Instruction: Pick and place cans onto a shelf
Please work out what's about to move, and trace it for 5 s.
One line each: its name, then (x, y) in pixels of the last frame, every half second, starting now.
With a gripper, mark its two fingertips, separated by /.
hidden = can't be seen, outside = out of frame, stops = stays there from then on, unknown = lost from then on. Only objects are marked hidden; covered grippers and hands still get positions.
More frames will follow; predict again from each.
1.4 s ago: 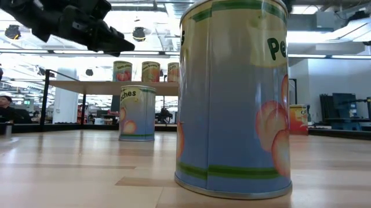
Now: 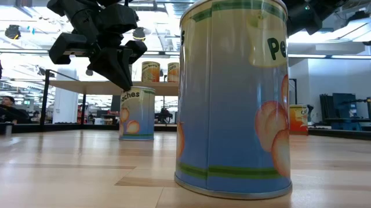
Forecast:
blue and yellow peaches can: (137, 113) (119, 94) (101, 74) (95, 69) (96, 71) (96, 70) (96, 68) (98, 71) stops
robot's left gripper: (130, 89)/(129, 89) (114, 36)/(114, 36) (96, 47)/(96, 47) (101, 57)/(101, 57) (100, 60)/(100, 60) (96, 58)/(96, 58) (98, 56)/(98, 56) (98, 56)/(98, 57) (101, 53)/(101, 53) (101, 61)/(101, 61) (99, 60)/(99, 60)

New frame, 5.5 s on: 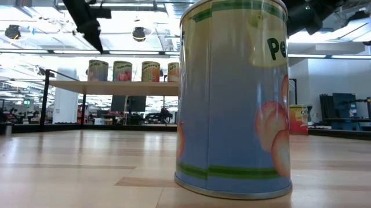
turquoise tomatoes can: hidden hidden hidden hidden hidden hidden hidden hidden hidden (98, 42) (114, 59)
robot's left gripper: (102, 53)/(102, 53) (123, 29)/(123, 29) (120, 39)/(120, 39) (109, 30)/(109, 30) outside outside outside outside outside (105, 22)/(105, 22) (116, 47)/(116, 47)
robot's right gripper: (216, 60)/(216, 60) (210, 43)/(210, 43) (209, 46)/(209, 46) (220, 38)/(220, 38) (236, 26)/(236, 26) (233, 9)/(233, 10) (234, 14)/(234, 15) (234, 14)/(234, 14) (228, 17)/(228, 17) (217, 25)/(217, 25) (218, 22)/(218, 22)

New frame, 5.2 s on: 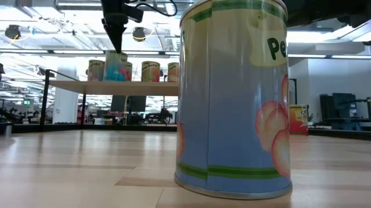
robot's left gripper: (118, 53)/(118, 53) (118, 55)/(118, 55) (119, 55)/(119, 55) (119, 55)/(119, 55) (125, 28)/(125, 28) outside outside outside stops
robot's right gripper: (218, 22)/(218, 22) (218, 22)/(218, 22) (219, 22)/(219, 22) (219, 22)/(219, 22) (221, 17)/(221, 18) outside outside outside outside outside outside

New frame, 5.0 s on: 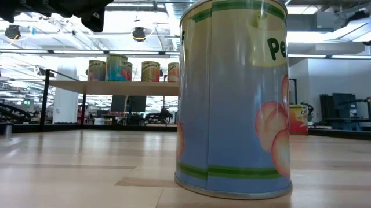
red green beans can: hidden hidden (306, 81) (253, 85) (186, 90) (149, 101) (143, 102) (132, 110) (123, 112) stops
robot's left gripper: outside outside outside (105, 5)/(105, 5) (97, 5)/(97, 5) (98, 9)/(98, 9) (98, 10)/(98, 10) (98, 11)/(98, 11) (97, 16)/(97, 16) (106, 37)/(106, 37) (120, 64)/(118, 63)
robot's right gripper: outside outside (334, 41)/(334, 41) (184, 44)/(185, 44) (155, 59)/(156, 59) (146, 75)/(146, 75) (143, 80)/(143, 80) (132, 77)/(136, 78) (154, 73)/(155, 73) (176, 66)/(176, 66) (192, 71)/(192, 71)

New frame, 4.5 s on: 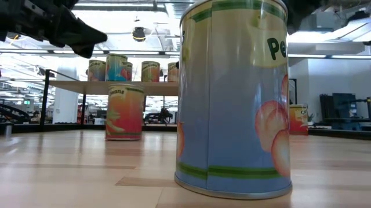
red green beans can: (125, 112) (126, 112) (127, 113) (127, 113) (131, 98) (141, 62) (144, 57) (143, 64) (144, 67) stops
robot's left gripper: (106, 37)/(106, 37) (120, 64)/(118, 63) (132, 76)/(128, 77) (122, 81)/(117, 84) (117, 92)/(114, 94) (134, 42)/(134, 42) (142, 40)/(142, 40) (142, 49)/(142, 49) (143, 51)/(143, 51) (143, 51)/(143, 51) (151, 46)/(151, 46)
robot's right gripper: (176, 66)/(176, 66) (192, 71)/(192, 71) (193, 69)/(193, 69) (191, 65)/(191, 66) stops

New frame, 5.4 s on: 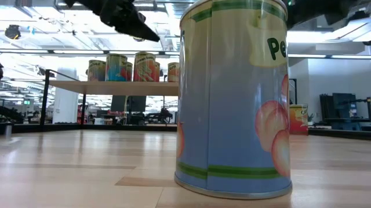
orange and yellow can: (297, 120) (297, 120) (297, 120) (297, 120) (296, 120) (289, 119) hidden hidden hidden hidden hidden
robot's left gripper: (158, 40)/(158, 40) (136, 57)/(136, 57) (134, 60)/(134, 60) (135, 62)/(135, 62) stops
robot's right gripper: (198, 44)/(198, 44) (218, 43)/(218, 44) (286, 75)/(291, 74) (288, 94)/(299, 92) (279, 109)/(289, 108) (281, 110)/(282, 110) (262, 89)/(262, 89) (230, 79)/(230, 79) (208, 72)/(208, 72) (203, 50)/(206, 56) (202, 64)/(201, 67)

